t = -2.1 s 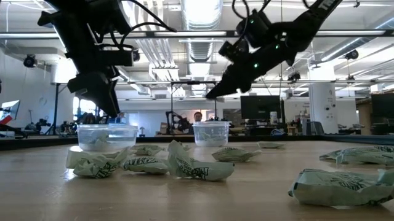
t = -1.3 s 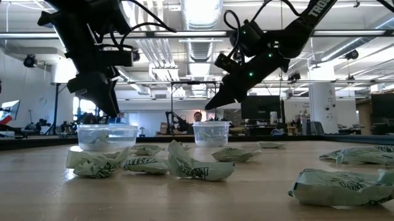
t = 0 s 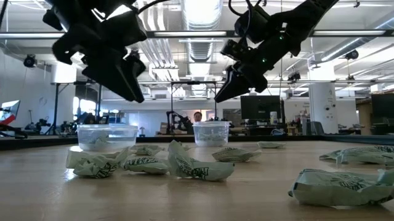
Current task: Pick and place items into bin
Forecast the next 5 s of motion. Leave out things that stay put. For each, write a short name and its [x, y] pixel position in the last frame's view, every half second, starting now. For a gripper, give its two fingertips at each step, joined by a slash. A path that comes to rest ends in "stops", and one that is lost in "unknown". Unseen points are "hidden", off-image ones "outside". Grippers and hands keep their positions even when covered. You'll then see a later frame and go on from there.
pale green wrapped candy: [147, 150] [147, 150] [147, 150] [147, 147] [146, 125] [134, 99] [113, 106] [105, 130] [106, 143] stops
robot's left gripper: [142, 102]/[135, 101] [148, 144]/[140, 147] [147, 154]/[140, 157] [143, 155]/[141, 156] [156, 124]/[156, 125] [120, 101]/[120, 101] [112, 107]/[112, 107] [109, 114]/[108, 119] [113, 108]/[111, 115] stops
robot's right gripper: [217, 102]/[216, 101] [220, 102]/[220, 102] [220, 102]/[220, 102] [220, 102]/[220, 102] [221, 103]/[220, 102] [222, 104]/[221, 103] [222, 104]/[221, 103] [223, 105]/[222, 104] [260, 126]/[259, 126] [264, 133]/[263, 133] [272, 140]/[270, 141]

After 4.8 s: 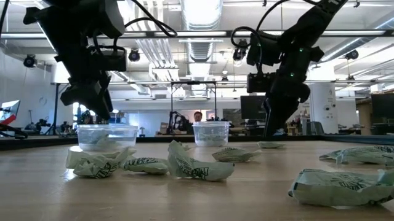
pale green wrapped candy: [271, 145] [271, 145] [271, 145] [267, 141] [257, 132] [231, 109] [216, 109] [212, 127] [211, 141] stops
robot's left gripper: [112, 110]/[110, 117] [112, 111]/[110, 118] [112, 111]/[110, 118] [111, 113]/[109, 119] [111, 113]/[109, 119] [111, 113]/[109, 119] [112, 112]/[109, 119] [112, 112]/[109, 119] [114, 110]/[112, 116] [147, 103]/[143, 107] [174, 130]/[167, 138]
robot's right gripper: [268, 137]/[267, 138] [269, 141]/[267, 142] [272, 146]/[270, 146] [273, 148]/[272, 148] [261, 139]/[261, 139] [229, 114]/[229, 113] [211, 108]/[211, 108] [210, 115]/[210, 115] [211, 106]/[212, 105] [234, 94]/[233, 94] [260, 110]/[259, 110]

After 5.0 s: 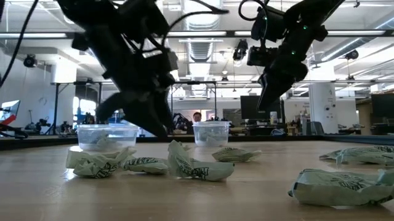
pale green wrapped candy: [181, 149] [181, 149] [180, 149] [175, 141] [164, 121] [132, 103] [119, 108] [114, 134] [114, 139] stops
robot's left gripper: [174, 130]/[167, 138] [184, 136]/[178, 141] [181, 148]/[175, 152] [175, 151]/[173, 152] [166, 124]/[166, 124] [128, 103]/[128, 103] [118, 106]/[118, 106] [116, 116]/[114, 120] [120, 110]/[117, 114] stops
robot's right gripper: [260, 110]/[259, 110] [259, 109]/[258, 110] [259, 109]/[258, 109] [259, 109]/[258, 109] [260, 110]/[259, 111] [259, 111]/[258, 111] [259, 111]/[258, 111] [258, 111]/[257, 111] [242, 86]/[238, 88] [253, 94]/[249, 97] [253, 110]/[246, 112]

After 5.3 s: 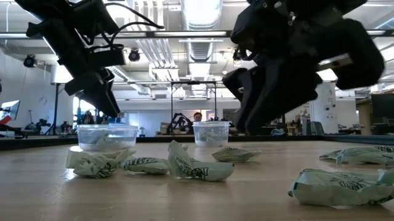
pale green wrapped candy: [235, 155] [235, 155] [235, 155] [234, 152] [232, 147] [223, 124] [211, 89] [214, 102] [214, 115] [213, 132] [213, 133]
robot's left gripper: [118, 111]/[116, 115] [118, 111]/[116, 115] [118, 112]/[116, 115] [118, 112]/[116, 116] [118, 112]/[116, 116] [118, 112]/[116, 116] [118, 112]/[116, 116] [118, 112]/[116, 116] [119, 112]/[117, 116] [119, 112]/[116, 116] [127, 106]/[122, 107]
robot's right gripper: [246, 130]/[240, 130] [240, 133]/[228, 130] [239, 160]/[225, 153] [237, 160]/[228, 155] [231, 147]/[230, 147] [214, 116]/[214, 116] [210, 89]/[210, 89] [212, 103]/[212, 103] [211, 105]/[211, 105] [210, 101]/[211, 100] [214, 101]/[214, 99]

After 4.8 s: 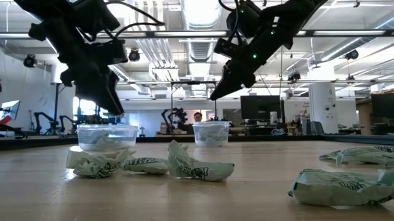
pale green wrapped candy: [117, 157] [117, 157] [117, 157] [117, 156] [116, 155] [120, 142] [134, 106] [113, 98] [112, 108] [121, 134] [121, 134]
robot's left gripper: [122, 112]/[119, 113] [129, 94]/[121, 93] [131, 122]/[120, 124] [133, 150]/[119, 154] [125, 158]/[113, 161] [124, 153]/[124, 153] [141, 102]/[141, 103] [115, 99]/[115, 100] [112, 102]/[112, 104] [112, 100]/[111, 107] [112, 100]/[112, 107]
robot's right gripper: [212, 99]/[212, 97] [220, 105]/[219, 104] [221, 106]/[220, 105] [223, 107]/[222, 107] [223, 107]/[222, 107] [223, 108]/[222, 107] [223, 108]/[223, 107] [223, 108]/[222, 107] [222, 107]/[222, 107] [218, 97]/[216, 98] [211, 81]/[205, 83]

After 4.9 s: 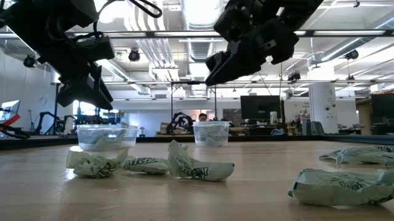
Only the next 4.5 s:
pale green wrapped candy: [179, 151] [179, 151] [179, 151] [179, 151] [181, 152] [188, 152] [204, 120] [206, 109] [211, 112] [212, 114]
robot's right gripper: [213, 81]/[208, 83] [199, 97]/[190, 100] [177, 131]/[169, 133] [180, 148]/[171, 149] [183, 153]/[177, 152] [188, 149]/[186, 149] [203, 118]/[202, 119] [206, 106]/[206, 105] [212, 112]/[212, 112] [211, 112]/[211, 111]

